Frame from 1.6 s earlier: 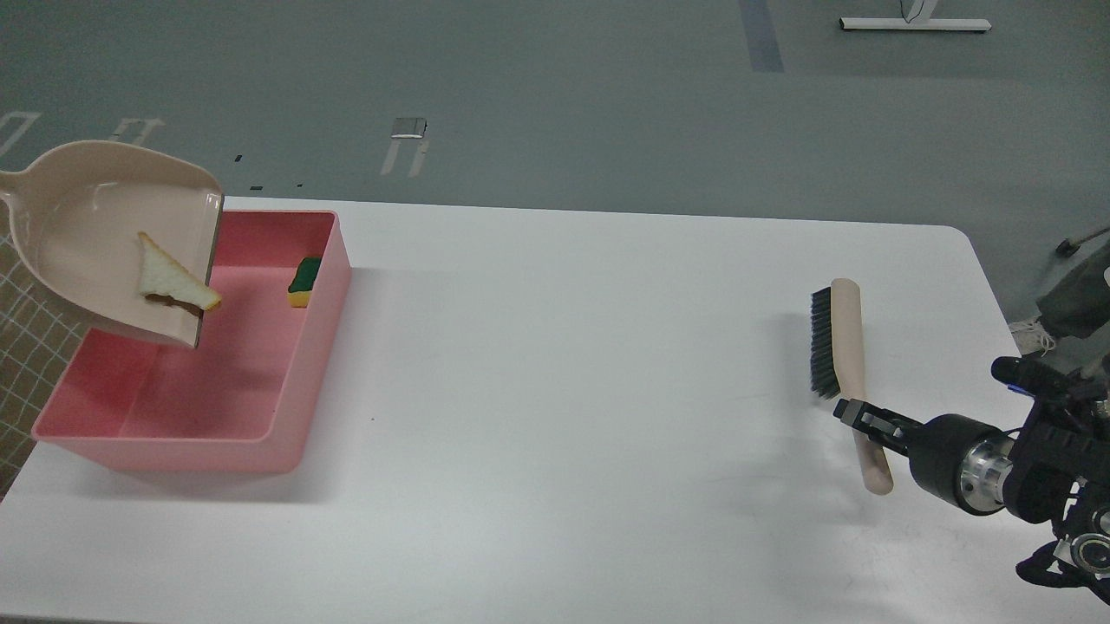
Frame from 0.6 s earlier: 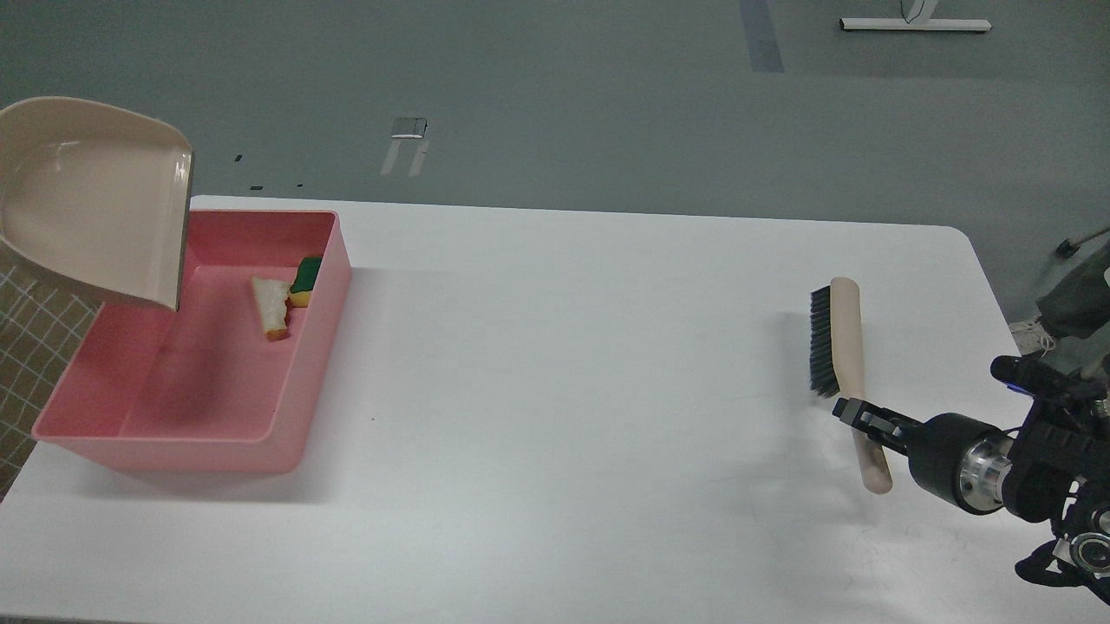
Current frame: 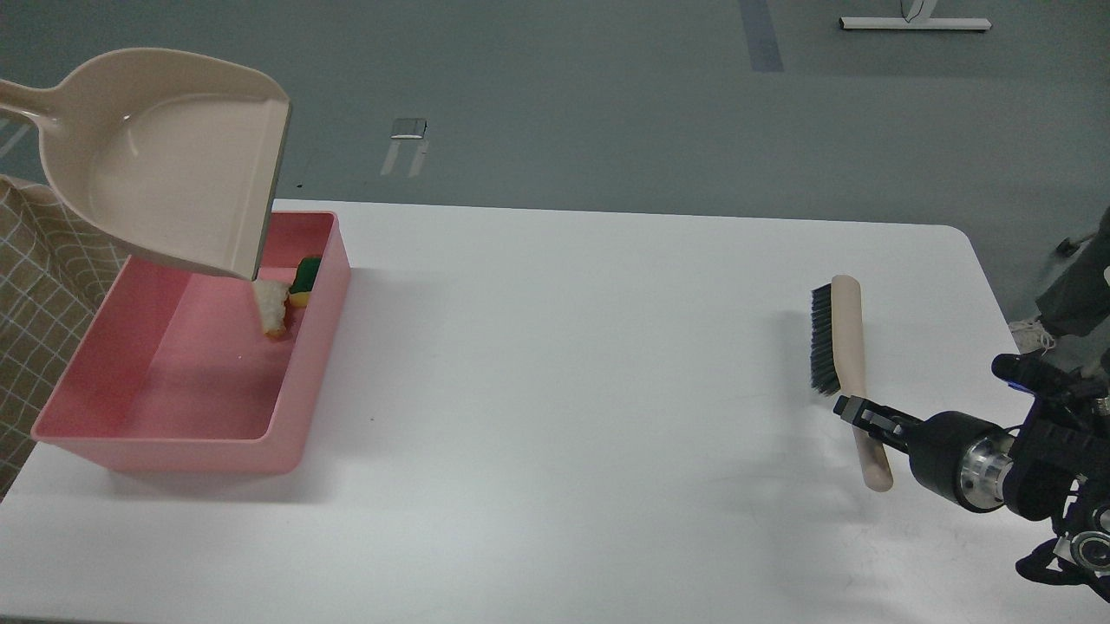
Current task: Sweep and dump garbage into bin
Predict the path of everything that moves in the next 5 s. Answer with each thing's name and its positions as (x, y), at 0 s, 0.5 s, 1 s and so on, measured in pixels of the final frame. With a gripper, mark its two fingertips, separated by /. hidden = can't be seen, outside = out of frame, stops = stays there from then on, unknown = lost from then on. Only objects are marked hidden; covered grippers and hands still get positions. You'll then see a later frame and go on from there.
beige dustpan: (139, 154) (223, 174) (306, 193) (382, 213) (436, 239) (491, 250) (538, 282) (571, 307) (600, 332) (614, 356) (625, 366)
robot's left gripper: outside (82, 43)/(82, 43) (167, 80)/(167, 80) (261, 114)/(261, 114) (316, 141)/(315, 143) (360, 148)/(360, 148) (428, 196)/(428, 196) (478, 217)/(478, 217) (478, 251)/(478, 252) (507, 279)/(506, 280) (513, 292)/(513, 294)

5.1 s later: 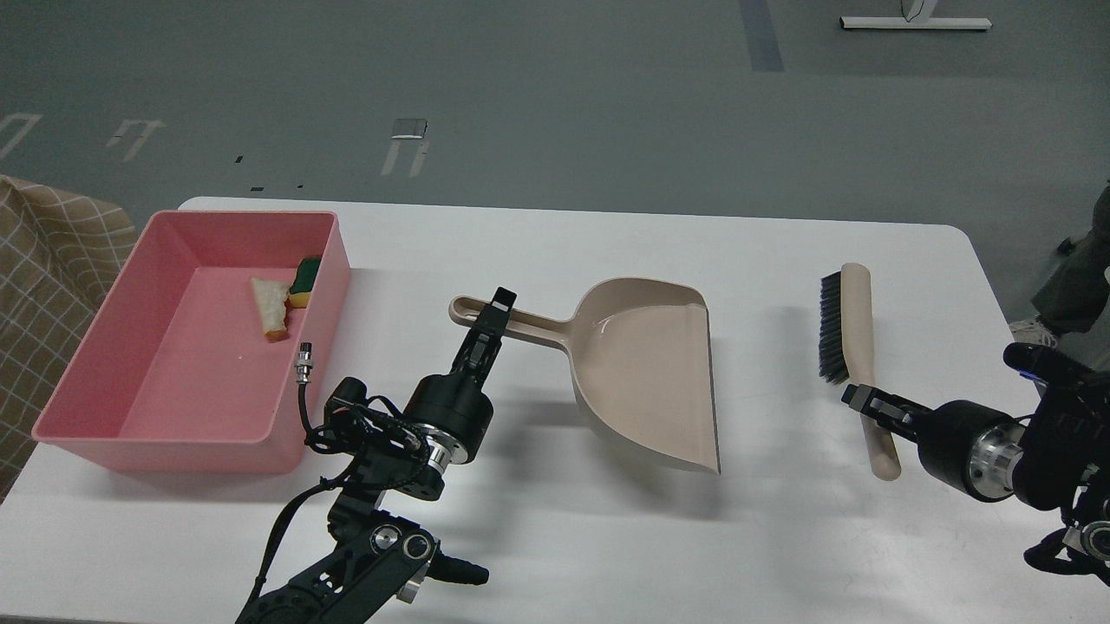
beige dustpan: (621, 366) (610, 375) (598, 384) (594, 381) (594, 384) (592, 390) (588, 390) (581, 391) stops
beige hand brush with dark bristles: (855, 357) (852, 360) (849, 362) (851, 385) (853, 402) (855, 411) stops
robot's left gripper: (510, 293)/(509, 296) (510, 306)/(508, 308) (497, 312)/(495, 316) (493, 309)/(489, 315) (501, 296)/(483, 331) (499, 294)/(480, 334) (491, 288)/(472, 327) (483, 293)/(459, 329) (513, 317)/(485, 347) (496, 329)/(464, 359) (488, 335)/(455, 364)
robot's right gripper: (846, 394)/(859, 401) (846, 393)/(859, 399) (841, 396)/(854, 403) (845, 431)/(858, 438) (831, 427)/(870, 447) (828, 400)/(884, 434) (833, 389)/(888, 424) stops

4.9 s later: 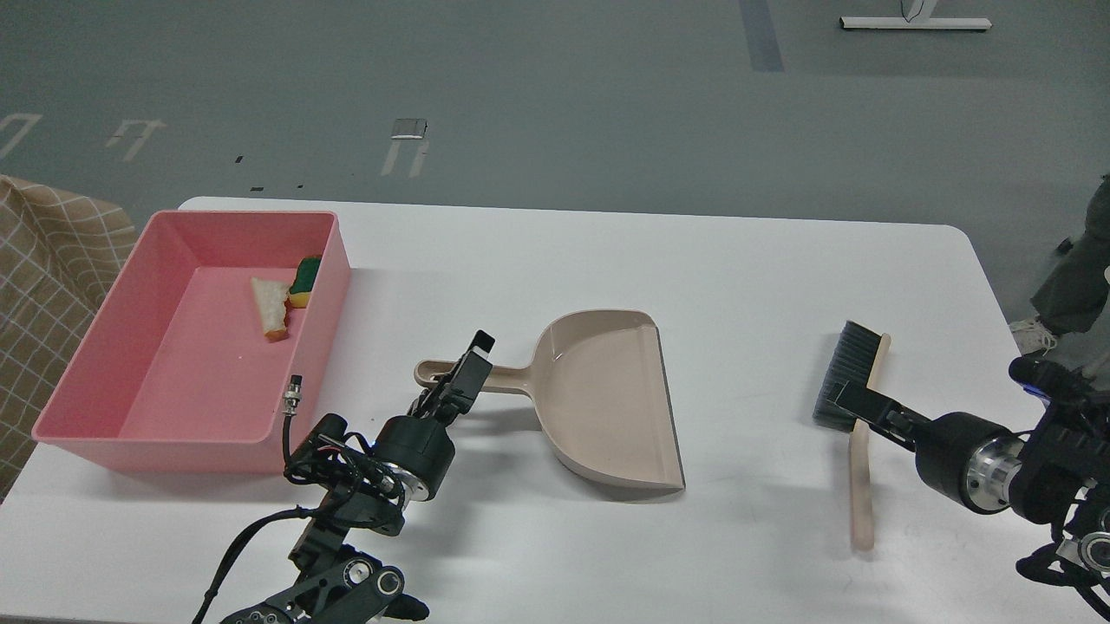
robot's left gripper: (490, 334)/(457, 364) (476, 336)/(442, 364) (461, 358)/(427, 386) (434, 380)/(400, 406) (436, 372)/(408, 392) (432, 246)/(414, 275) (440, 142)/(429, 181) (456, 30)/(470, 79) outside/(505, 25) outside/(535, 32) outside/(509, 28)
robot's right gripper: (832, 392)/(886, 428) (835, 395)/(890, 432) (838, 394)/(892, 430) (841, 395)/(895, 433) (849, 384)/(902, 424) (870, 226)/(892, 284) (794, 114)/(782, 187) outside/(731, 74) outside/(733, 90) outside/(764, 53) outside/(746, 71)

